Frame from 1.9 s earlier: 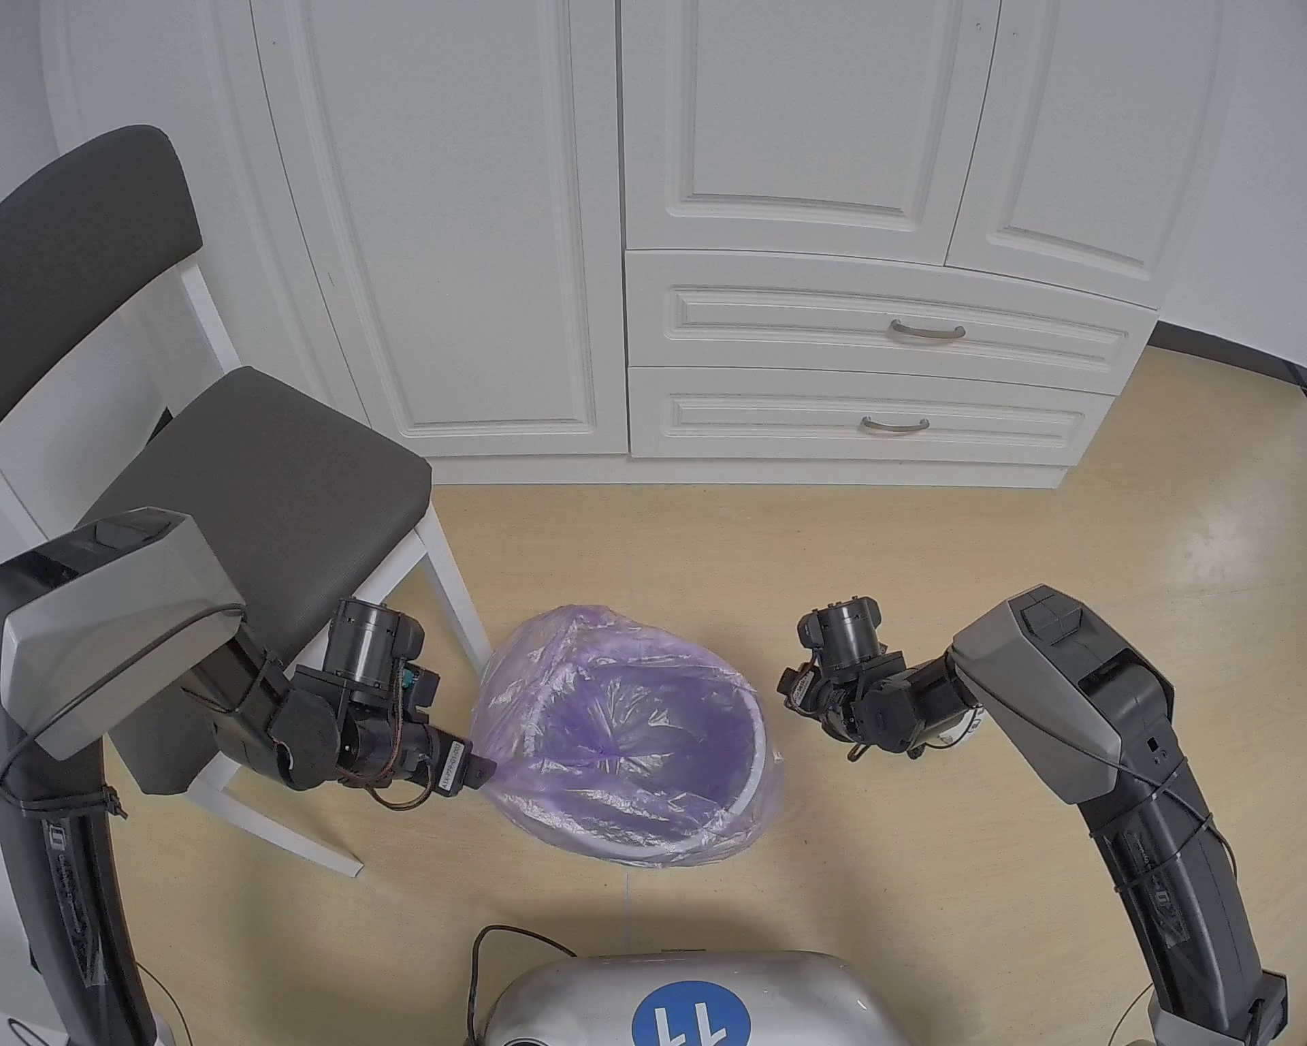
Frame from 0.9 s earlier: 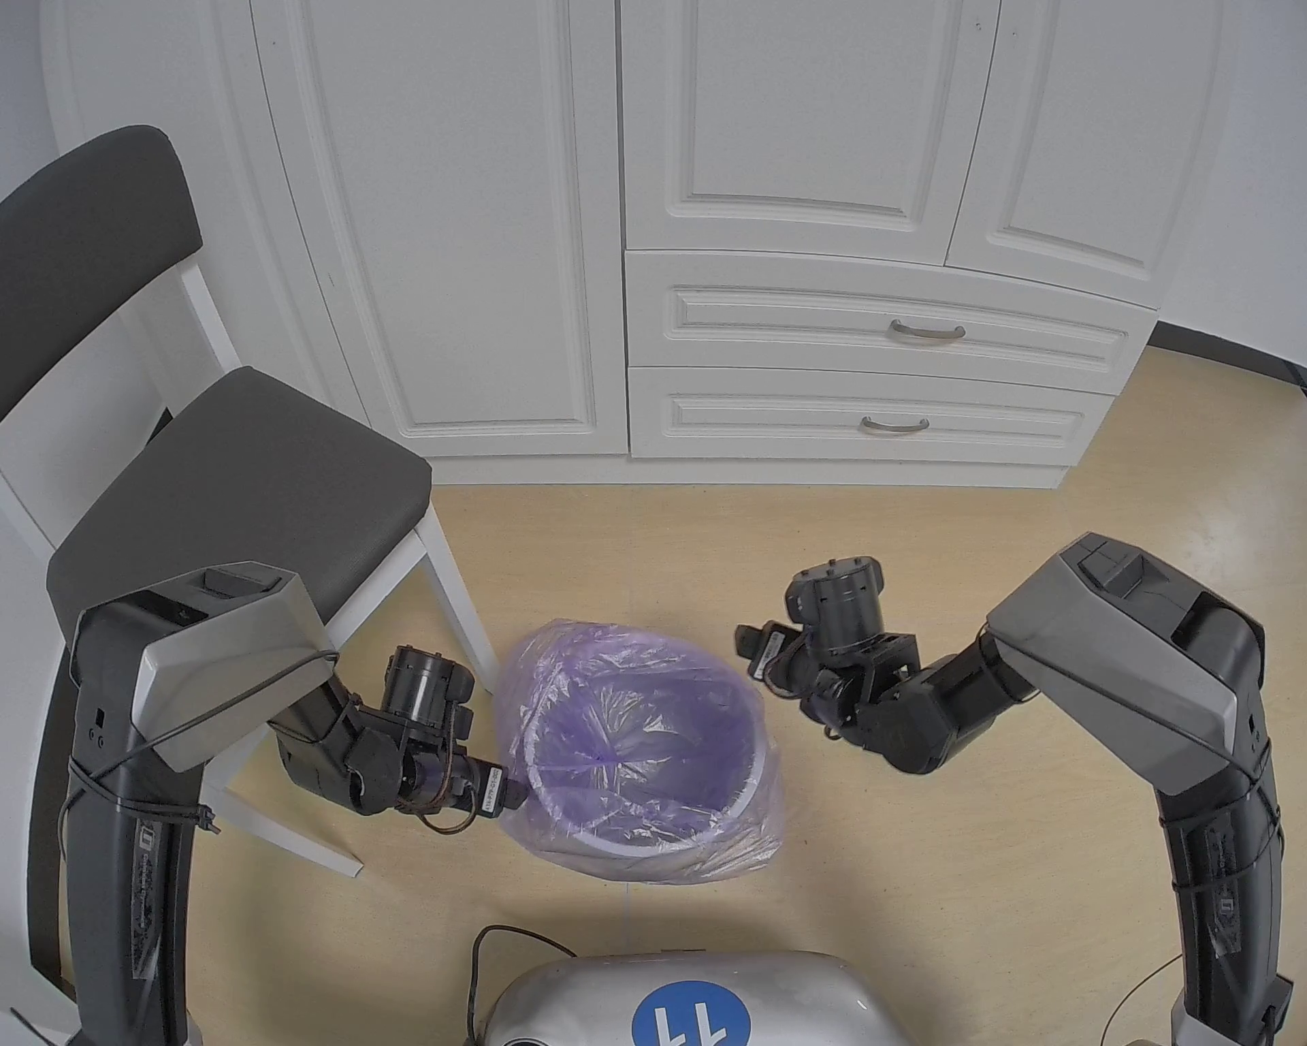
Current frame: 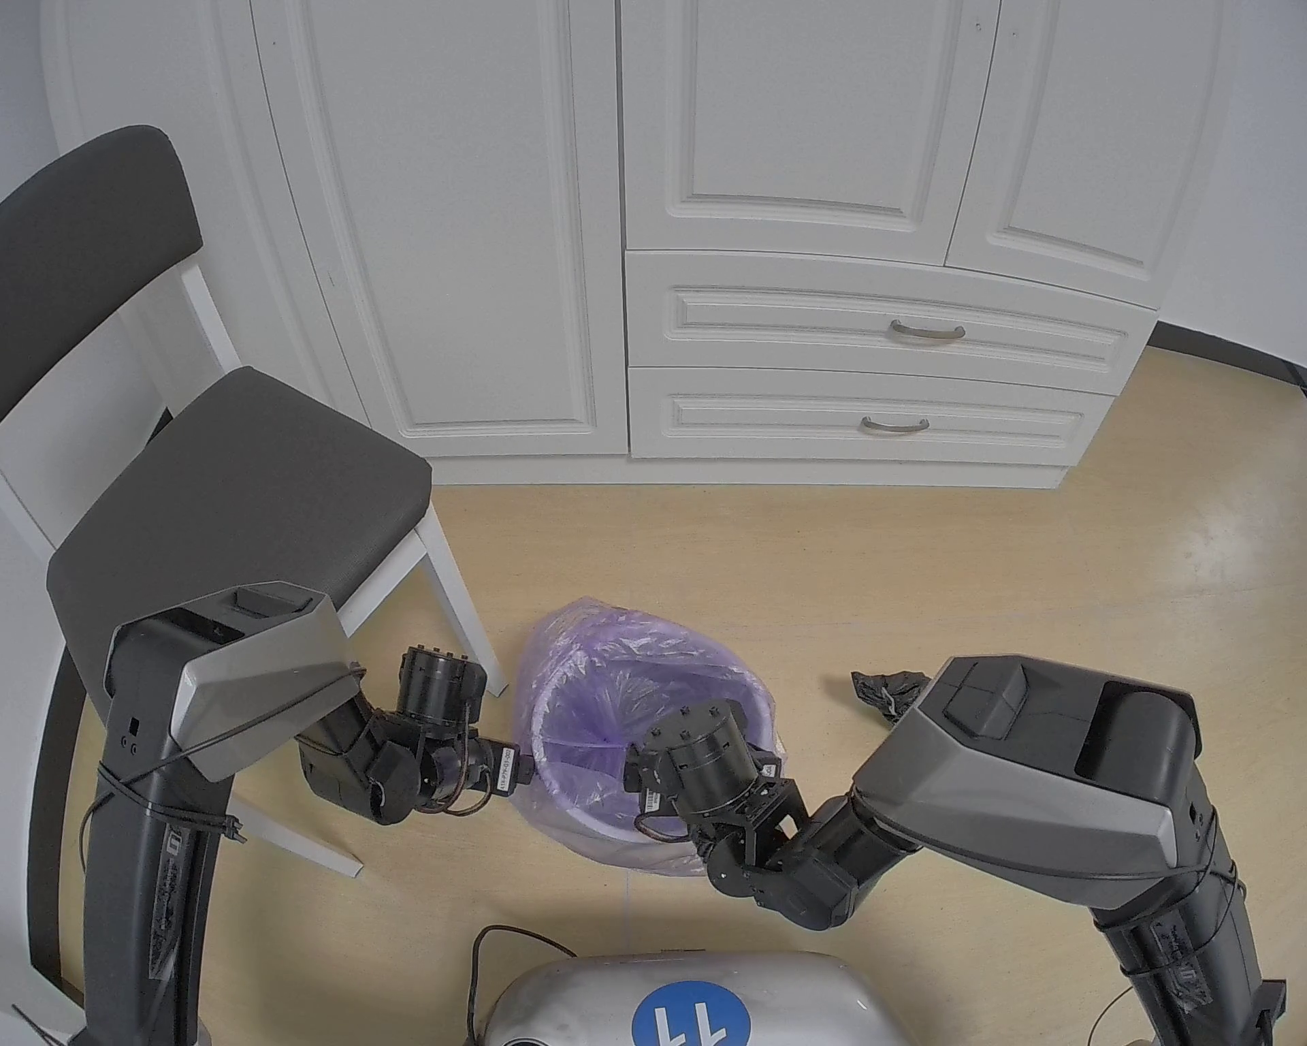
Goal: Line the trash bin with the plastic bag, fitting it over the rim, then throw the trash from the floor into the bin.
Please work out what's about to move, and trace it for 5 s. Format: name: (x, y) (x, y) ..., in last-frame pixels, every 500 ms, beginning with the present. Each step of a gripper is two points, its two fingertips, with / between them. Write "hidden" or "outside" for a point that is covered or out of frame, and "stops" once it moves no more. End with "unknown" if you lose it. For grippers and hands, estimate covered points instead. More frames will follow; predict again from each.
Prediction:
purple plastic bag: (643, 740) (643, 740) (651, 738) (651, 738) (658, 738) (663, 736) (667, 738) (669, 740) (667, 746) stops
round trash bin: (653, 740) (656, 740) (664, 733) (664, 733) (664, 735) (674, 733) stops
robot's left gripper: (450, 742)/(532, 761) (440, 747)/(521, 767) (440, 743)/(521, 763) (440, 742)/(522, 762) (439, 729)/(521, 748) (441, 707)/(526, 727) (451, 706)/(535, 734) (477, 675)/(560, 693) (460, 708)/(540, 714) (469, 713)/(549, 709) (447, 714)/(534, 726)
robot's right gripper: (637, 745)/(739, 744) (656, 766)/(755, 761) (621, 826)/(723, 812) (608, 857)/(709, 840) (667, 849)/(764, 831) (723, 828)/(816, 806) (756, 853)/(844, 820) (753, 860)/(841, 826) (751, 857)/(840, 824) (755, 862)/(844, 826) (790, 846)/(880, 800)

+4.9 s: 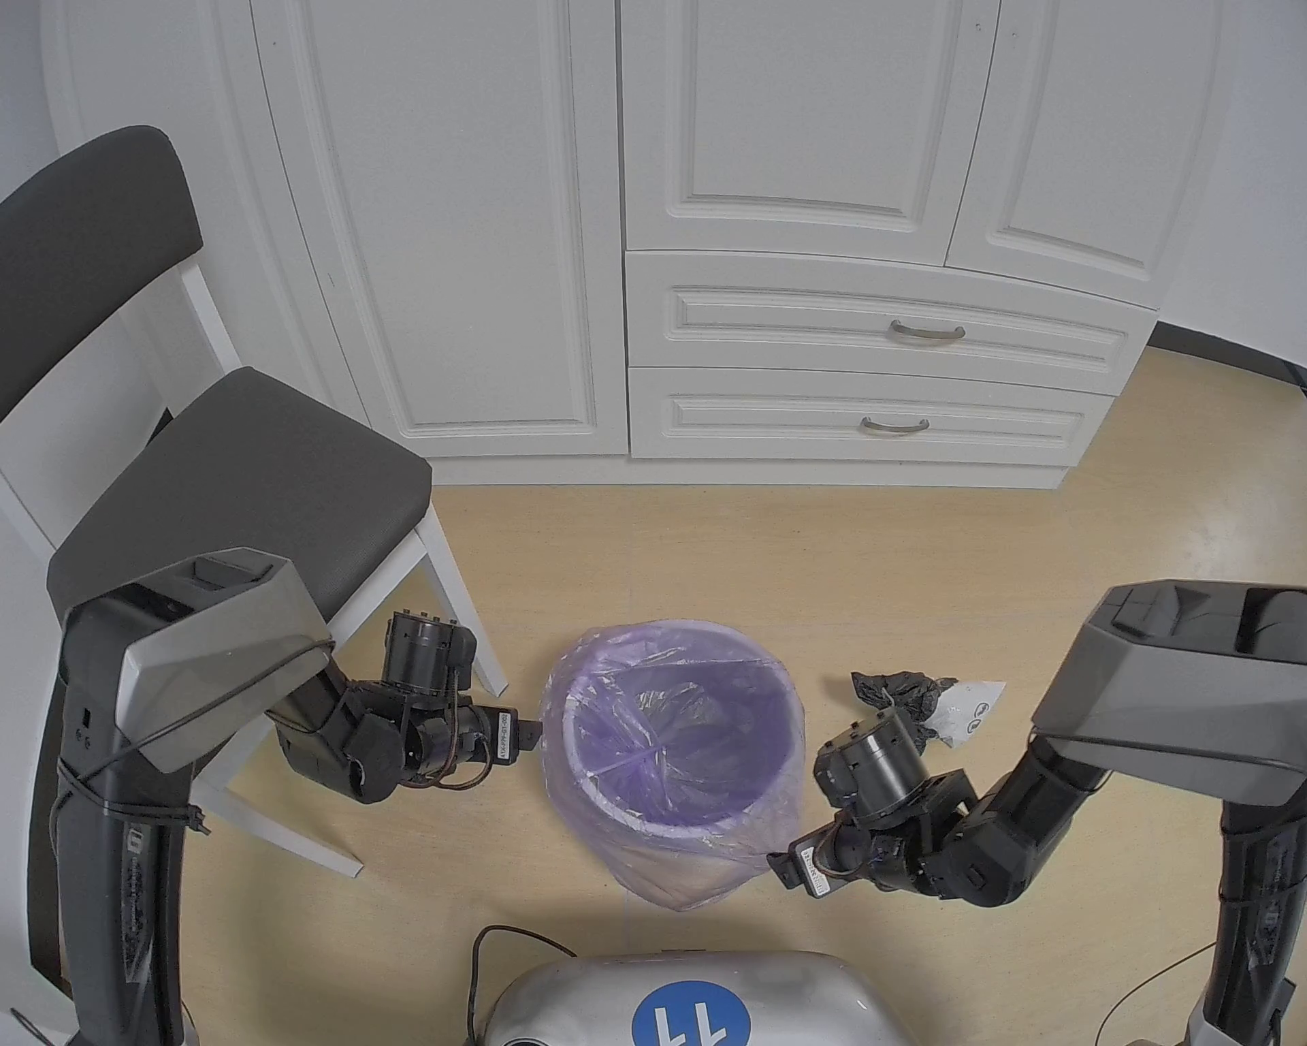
robot's left gripper: (451, 718)/(536, 728) (443, 711)/(534, 726) (428, 686)/(521, 699) (405, 638)/(504, 648) (403, 631)/(503, 643) (413, 633)/(518, 653) (402, 615)/(512, 642) (392, 600)/(505, 627) (391, 587)/(505, 612) stops
robot's right gripper: (776, 856)/(866, 810) (796, 827)/(887, 782) (769, 833)/(854, 804) (802, 788)/(885, 776) (813, 826)/(895, 804) (859, 756)/(940, 730) (877, 695)/(950, 693) (877, 651)/(943, 675) (886, 704)/(950, 729) (885, 678)/(945, 708) (886, 662)/(942, 697)

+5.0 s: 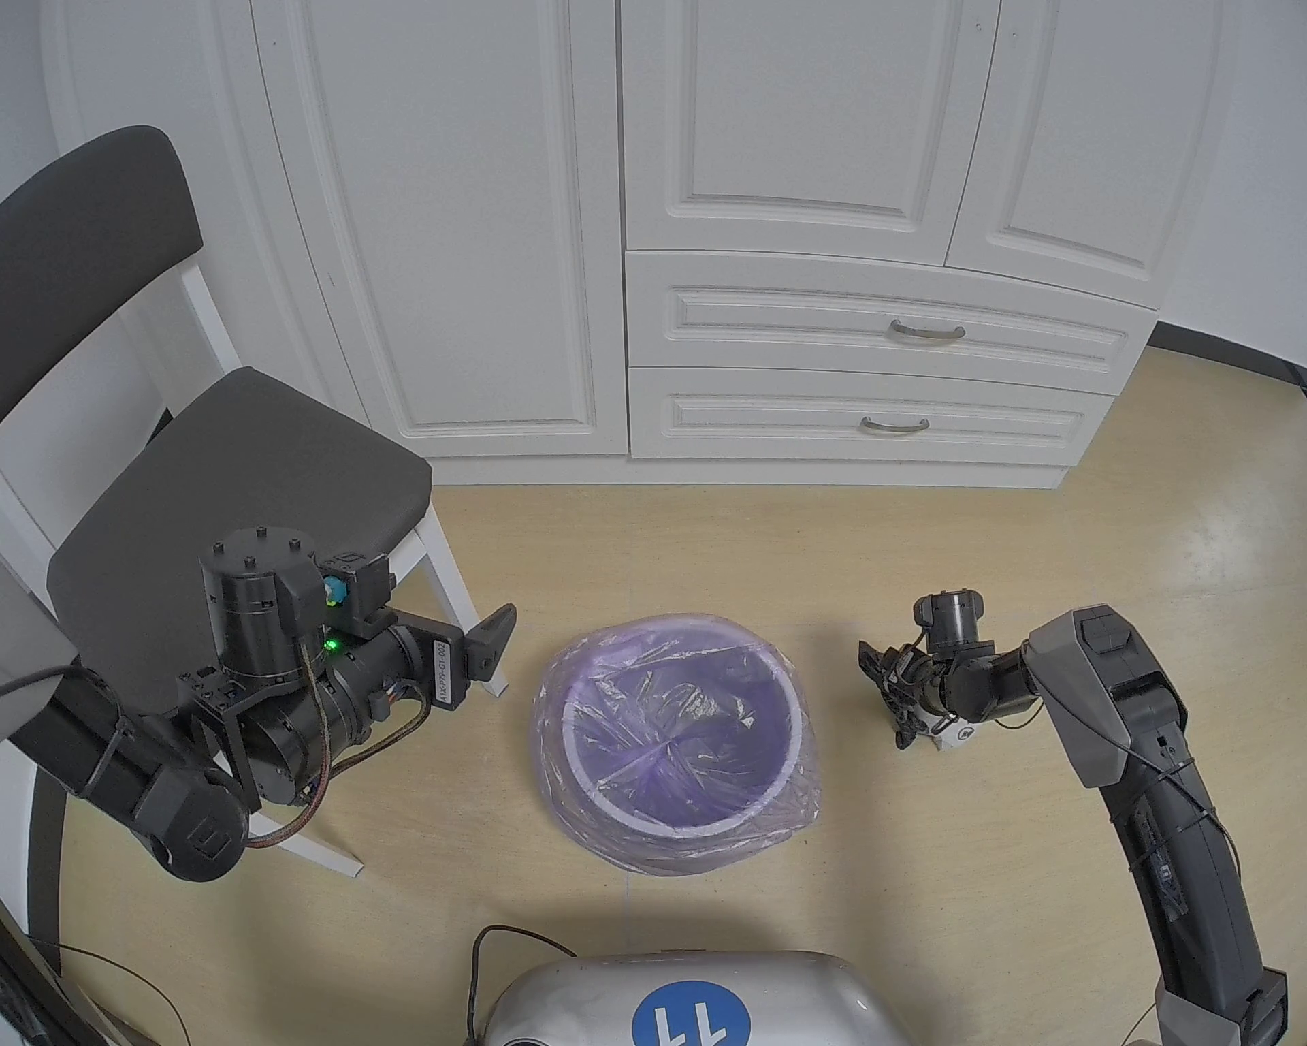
crumpled black plastic: (903, 691) (903, 688) (901, 686) (909, 678) (917, 669) (926, 678) (937, 693) (843, 675) (696, 655) (651, 686) (644, 716)
white paper wrapper: (948, 715) (948, 715) (945, 713) (948, 701) (951, 690) (954, 695) hidden hidden (731, 695) (710, 724) (703, 748)
robot's left gripper: (393, 585)/(507, 614) (394, 590)/(507, 620) (396, 592)/(508, 624) (390, 586)/(505, 618) (372, 557)/(492, 597) (323, 505)/(451, 549) (328, 487)/(461, 537) (286, 427)/(424, 475) (185, 366)/(327, 420) (119, 384)/(254, 453) (134, 404)/(268, 481)
robot's right gripper: (886, 662)/(942, 697) (891, 653)/(946, 690) (908, 665)/(928, 678) (918, 676)/(921, 678) (943, 652)/(946, 653) (967, 658)/(971, 658) (985, 662)/(990, 661) (908, 634)/(914, 633) (740, 610)/(744, 613) (684, 654)/(687, 658) (685, 696)/(688, 699)

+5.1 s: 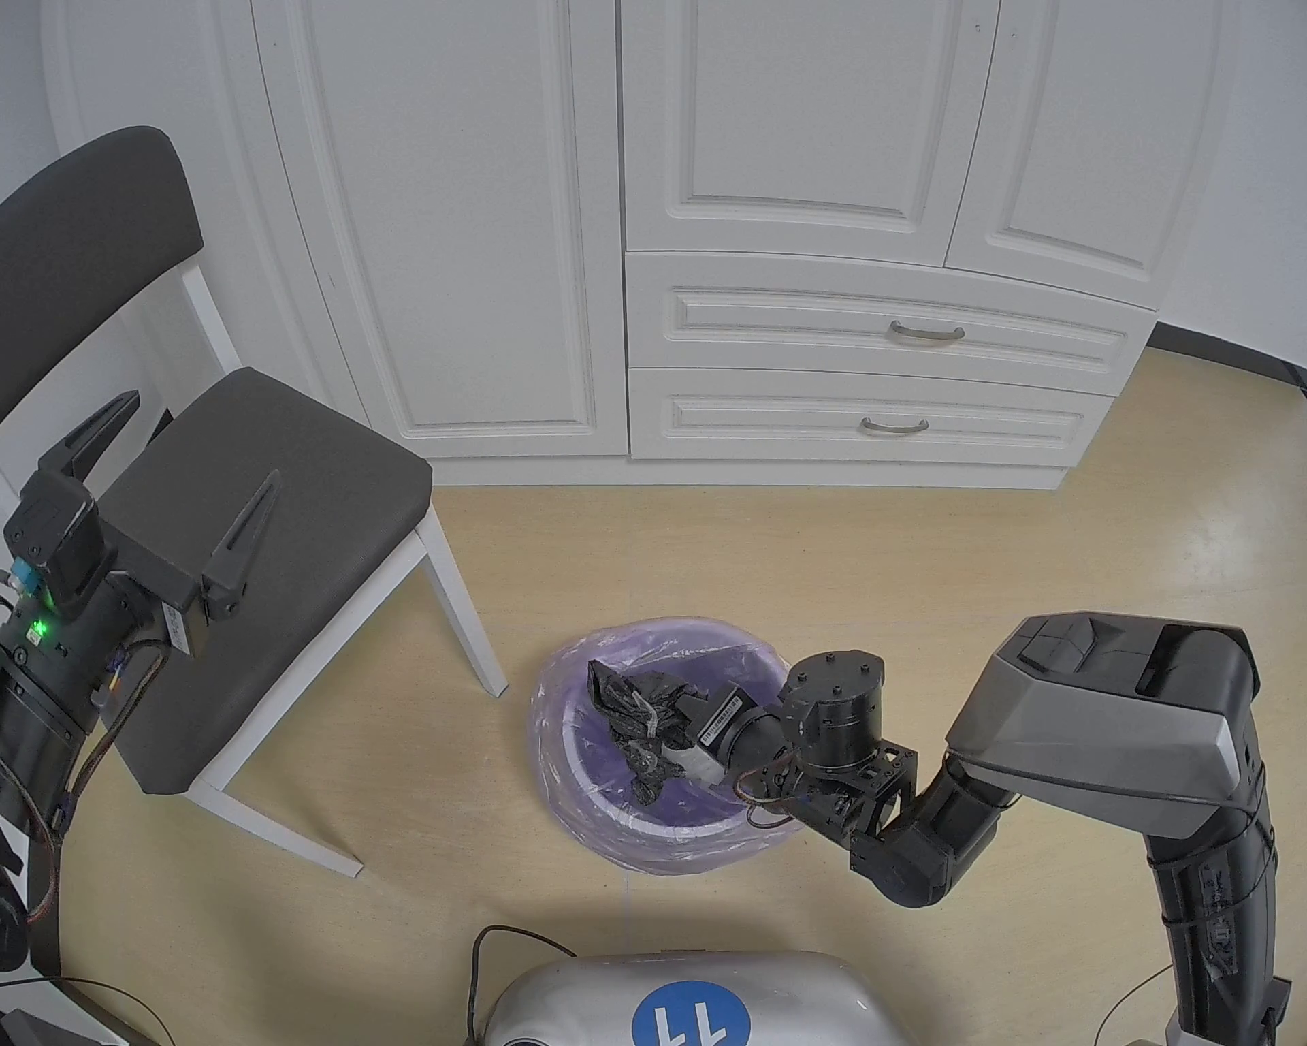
crumpled black plastic: (643, 721) (609, 760) (609, 717) (611, 706) (623, 724) (639, 714) (639, 718) (633, 712) (627, 705) (627, 705) (614, 704)
white paper wrapper: (703, 752) (709, 740) (684, 735) stops
robot's left gripper: (137, 405)/(271, 483) (147, 411)/(282, 492) (156, 412)/(293, 497) (181, 423)/(320, 514) stops
robot's right gripper: (681, 703)/(684, 705) (642, 747)/(646, 749) (645, 696)/(649, 698) (647, 692)/(650, 694) (651, 732)/(655, 733) (684, 698)/(688, 699) (681, 700)/(685, 701) (643, 692)/(711, 715) (714, 670)/(797, 669) (810, 685)/(886, 685) (789, 756)/(866, 751)

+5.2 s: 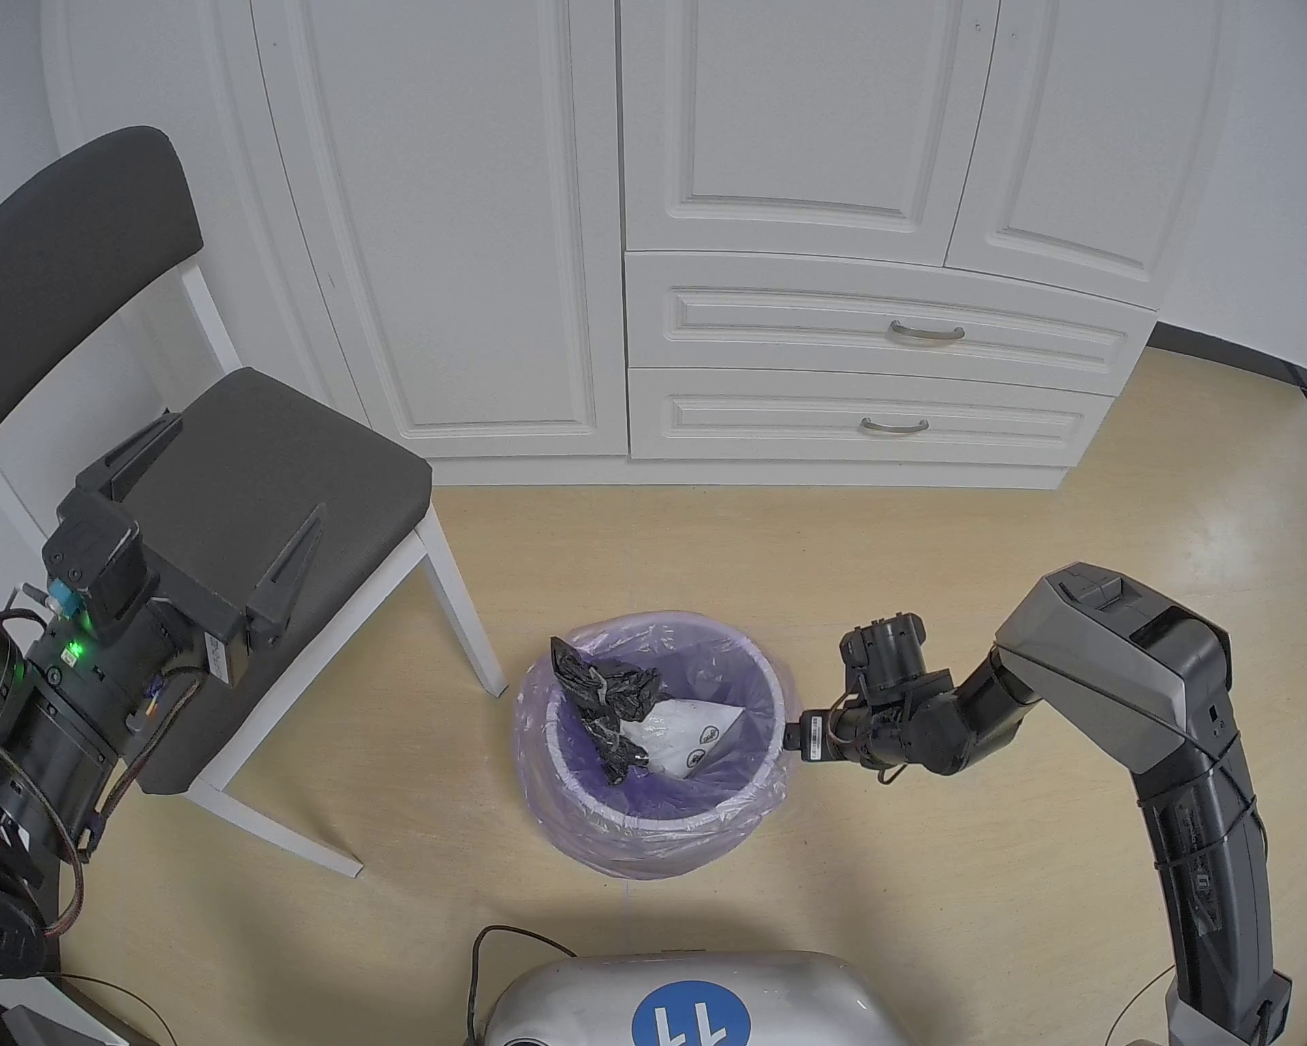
robot's left gripper: (179, 427)/(316, 516) (201, 443)/(340, 534) (211, 454)/(350, 547) (221, 461)/(357, 555) (192, 447)/(325, 530) (108, 444)/(224, 495) (94, 400)/(208, 427) (52, 362)/(159, 339) outside/(93, 402) outside/(38, 460) outside/(4, 500)
robot's right gripper: (777, 738)/(854, 735) (772, 699)/(847, 702) (781, 705)/(854, 715) (794, 706)/(866, 724) (829, 698)/(901, 713) (867, 667)/(946, 662) (948, 587)/(1034, 573) (1004, 524)/(1097, 514) (1066, 526)/(1160, 518) (1141, 544)/(1227, 536) (1220, 649)/(1295, 626)

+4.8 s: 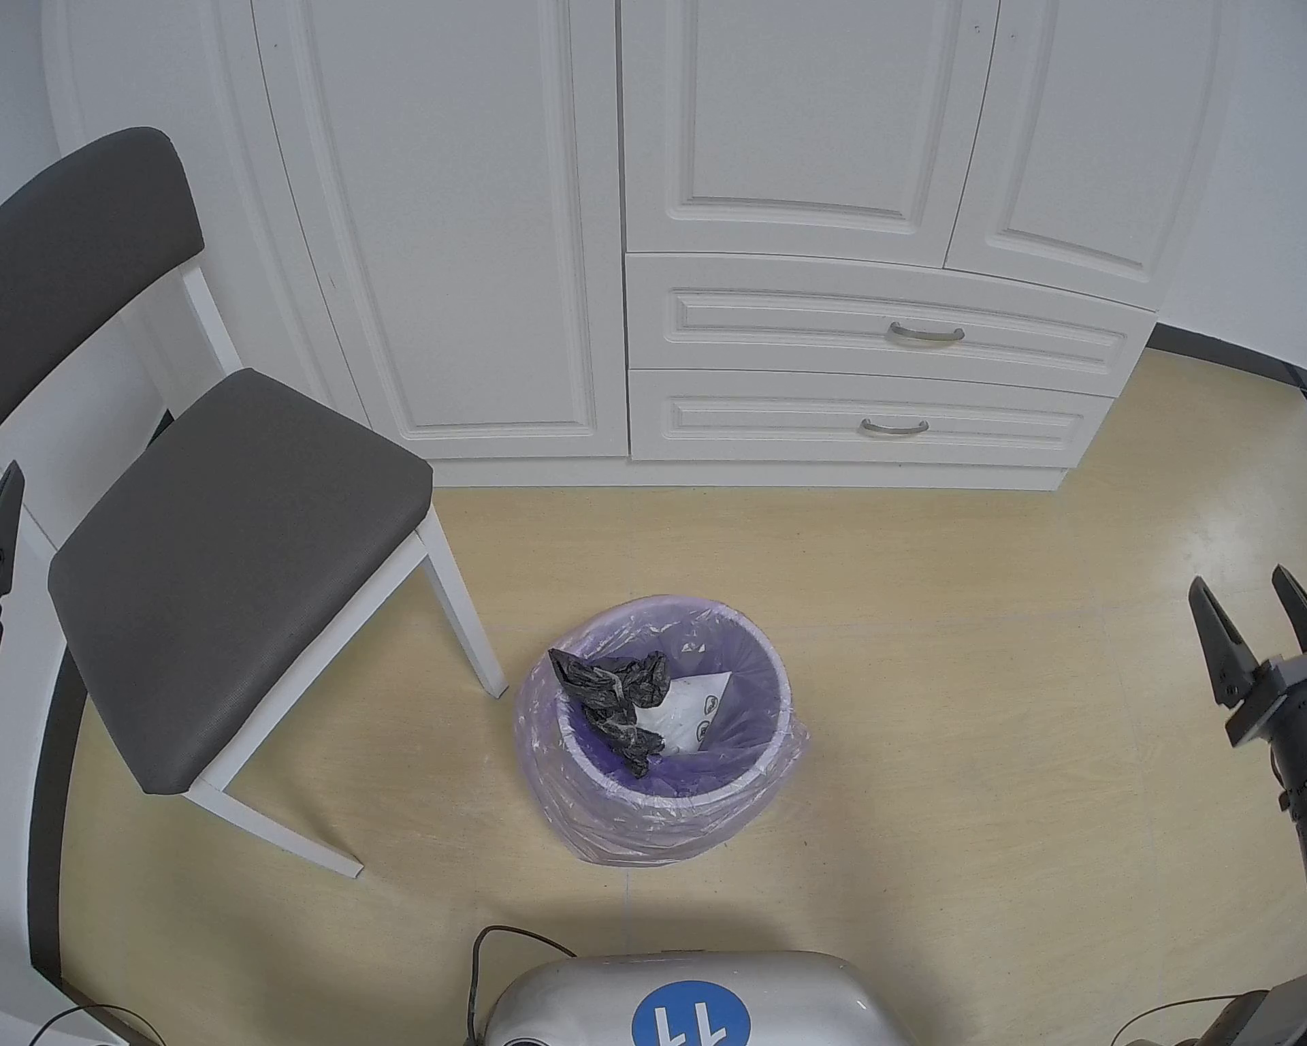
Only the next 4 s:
robot's left gripper: outside/(14, 475) outside outside outside outside outside/(38, 842) outside/(76, 874) (12, 868)/(93, 883) (56, 879)/(150, 926)
robot's right gripper: (1198, 584)/(1276, 572) (1304, 669)/outside outside outside (1251, 862)/outside (1209, 903)/(1276, 839) (1206, 909)/(1269, 844) (1226, 880)/(1291, 833) (1232, 874)/(1298, 834)

